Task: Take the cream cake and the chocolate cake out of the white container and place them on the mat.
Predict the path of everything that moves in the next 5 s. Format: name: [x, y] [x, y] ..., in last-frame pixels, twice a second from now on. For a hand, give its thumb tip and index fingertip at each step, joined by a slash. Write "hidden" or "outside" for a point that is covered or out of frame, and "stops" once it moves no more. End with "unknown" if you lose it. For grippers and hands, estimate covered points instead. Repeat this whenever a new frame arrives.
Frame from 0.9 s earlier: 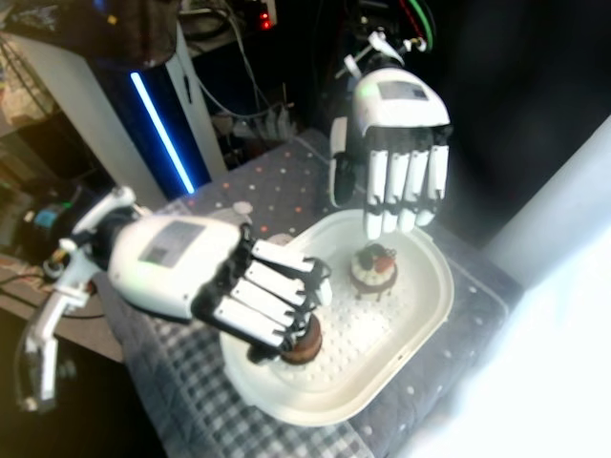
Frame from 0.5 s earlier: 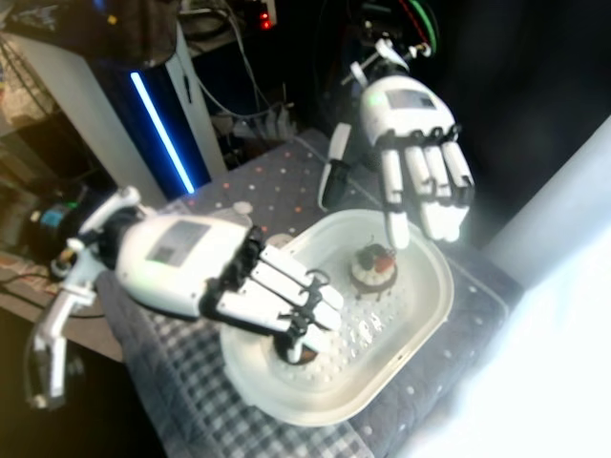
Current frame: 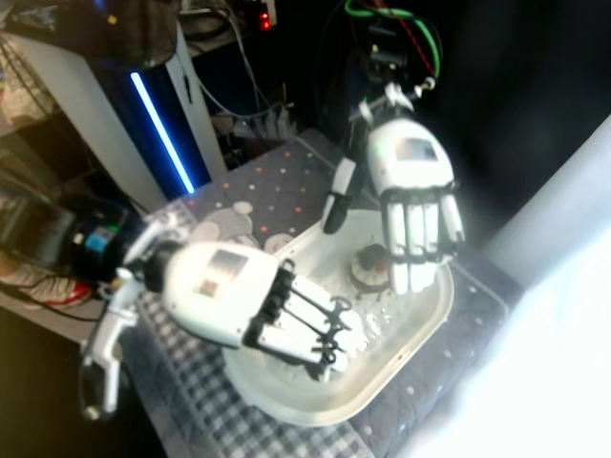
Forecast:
chocolate cake with cherry: [297, 337] hidden hidden hidden [281, 304] [246, 250] [208, 238] [198, 237] [201, 234] stops
cream cake with fruit topping: [373, 271] [373, 271] [373, 267] [374, 253] [368, 218] [339, 175] [294, 163] [282, 175] [273, 187] stops
left robot hand: [289, 299]/[358, 325] [290, 312]/[350, 333] [289, 323]/[334, 337] [280, 322]/[314, 330] [262, 282]/[300, 286] [228, 229]/[267, 228] [191, 219]/[223, 225] [185, 214]/[213, 230] [192, 187]/[228, 227] [191, 190]/[212, 223] [113, 218]/[106, 242]
right robot hand: [329, 230]/[400, 290] [346, 242]/[393, 300] [357, 251]/[388, 294] [362, 246]/[384, 269] [356, 212]/[375, 236] [329, 169]/[344, 193] [284, 156]/[298, 178] [270, 163]/[293, 187] [259, 160]/[301, 203] [284, 150]/[333, 190] [335, 125]/[377, 140]

